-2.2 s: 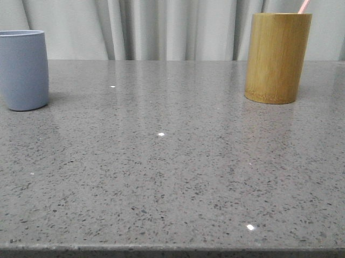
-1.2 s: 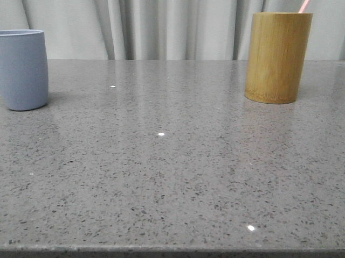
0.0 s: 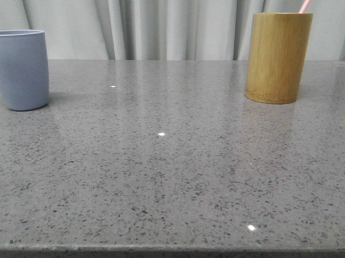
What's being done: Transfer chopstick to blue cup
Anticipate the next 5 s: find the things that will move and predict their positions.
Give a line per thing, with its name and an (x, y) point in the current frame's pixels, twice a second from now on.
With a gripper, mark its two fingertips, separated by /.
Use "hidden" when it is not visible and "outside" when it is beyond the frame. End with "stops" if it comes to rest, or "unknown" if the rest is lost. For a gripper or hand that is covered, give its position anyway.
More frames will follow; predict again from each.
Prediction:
blue cup: (23, 70) (23, 70) (23, 70) (22, 70) (21, 70) (53, 52) (124, 37) (158, 56) (169, 69) stops
black gripper: outside outside outside outside (0, 53)/(6, 49) (29, 36)/(33, 34) (97, 21)/(104, 19) (134, 39)/(141, 38) (142, 53)/(157, 51) (130, 36)/(162, 32) (124, 8)/(161, 4)

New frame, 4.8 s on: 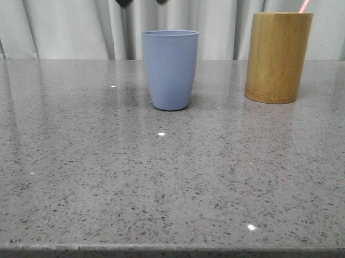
pink chopstick: (298, 20) (298, 20) (298, 20) (298, 20) (298, 20) (298, 20) (298, 20) (299, 19) (303, 16) hidden hidden

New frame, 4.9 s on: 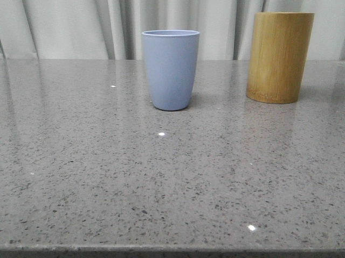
pink chopstick: hidden (175, 14) (179, 25) (180, 27) stops

